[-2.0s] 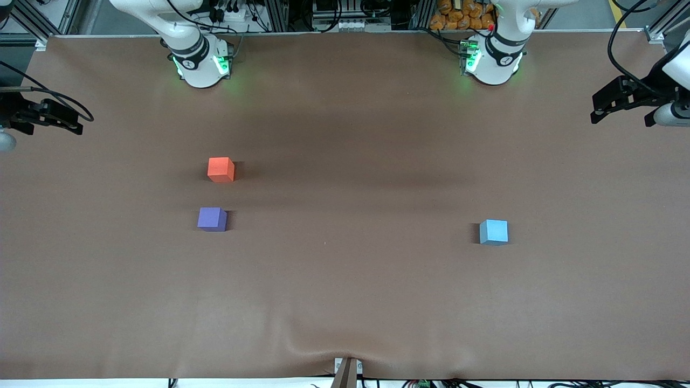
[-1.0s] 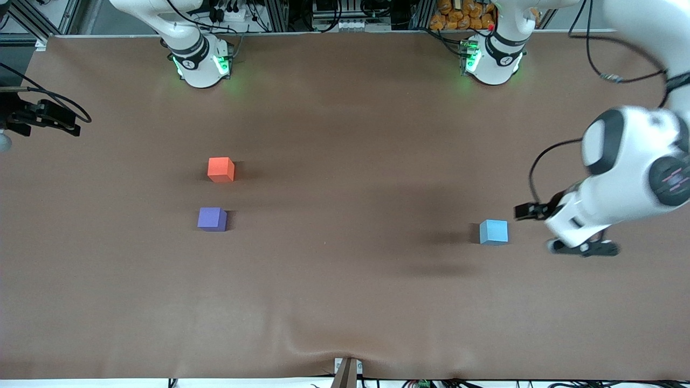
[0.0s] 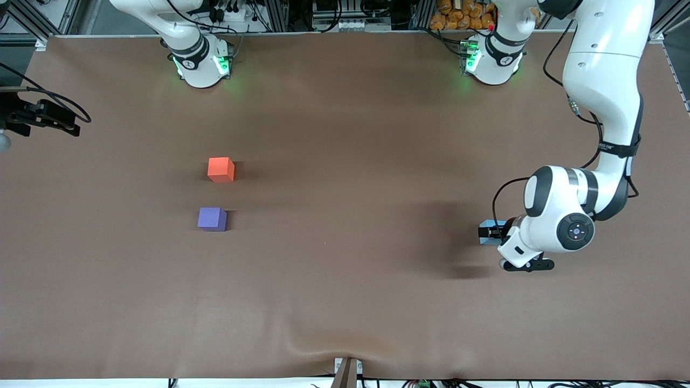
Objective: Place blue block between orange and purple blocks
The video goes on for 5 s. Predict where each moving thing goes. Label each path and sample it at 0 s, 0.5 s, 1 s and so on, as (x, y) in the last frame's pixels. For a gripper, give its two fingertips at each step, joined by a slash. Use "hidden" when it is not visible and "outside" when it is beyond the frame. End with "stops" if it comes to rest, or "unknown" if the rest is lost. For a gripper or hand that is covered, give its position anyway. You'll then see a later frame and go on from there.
blue block: (494, 232) (494, 232) (487, 233) hidden hidden hidden hidden hidden (330, 181) (330, 181) hidden
robot's left gripper: (484, 232)/(514, 231) (480, 232)/(509, 231) (482, 235)/(501, 235) (419, 216)/(436, 216) (340, 171)/(356, 170) (318, 173)/(336, 172) (321, 179)/(354, 175) (451, 190)/(490, 184) (514, 179)/(555, 179) (545, 152)/(589, 157) (562, 130)/(607, 134)
robot's right gripper: (31, 132)/(77, 132) (31, 132)/(77, 132) (31, 132)/(77, 132) (32, 132)/(77, 132) (32, 133)/(77, 133) (32, 133)/(78, 133) (32, 133)/(78, 133) (42, 143)/(86, 143) (128, 191)/(162, 186) (232, 216)/(264, 207) (296, 203)/(324, 192)

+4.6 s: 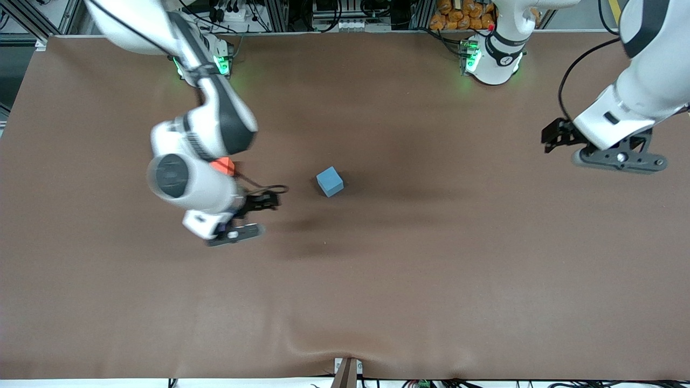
blue block: (330, 181) hidden hidden (330, 181) (330, 181) (330, 181) (328, 179) (249, 182) (211, 183) (209, 187) (212, 190)
robot's left gripper: (548, 149)/(593, 155) (561, 129)/(607, 132) (569, 121)/(616, 123) (575, 119)/(622, 119) stops
robot's right gripper: (241, 215)/(273, 207) (299, 202)/(327, 190) (322, 189)/(347, 173) (318, 189)/(341, 173) (320, 186)/(342, 170) (322, 185)/(343, 169) (323, 178)/(339, 170) (237, 181)/(255, 178) (200, 182)/(217, 182) (198, 185)/(214, 184) (202, 189)/(218, 189)

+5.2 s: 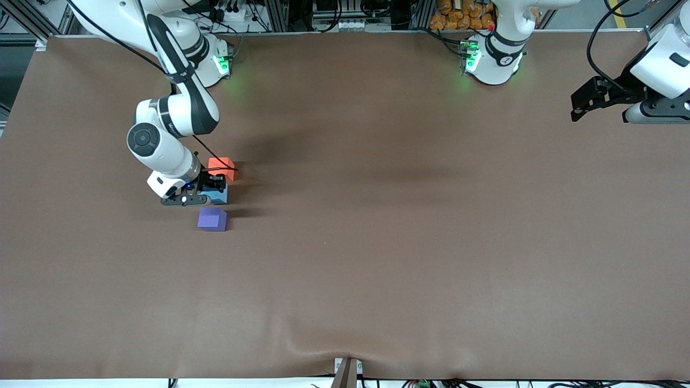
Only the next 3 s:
robot's right gripper: (205, 190)/(220, 190) (207, 192)/(222, 192) (202, 193)/(226, 192) (169, 207)/(202, 206) (77, 200)/(117, 202) outside/(48, 149) (21, 132)/(65, 131)

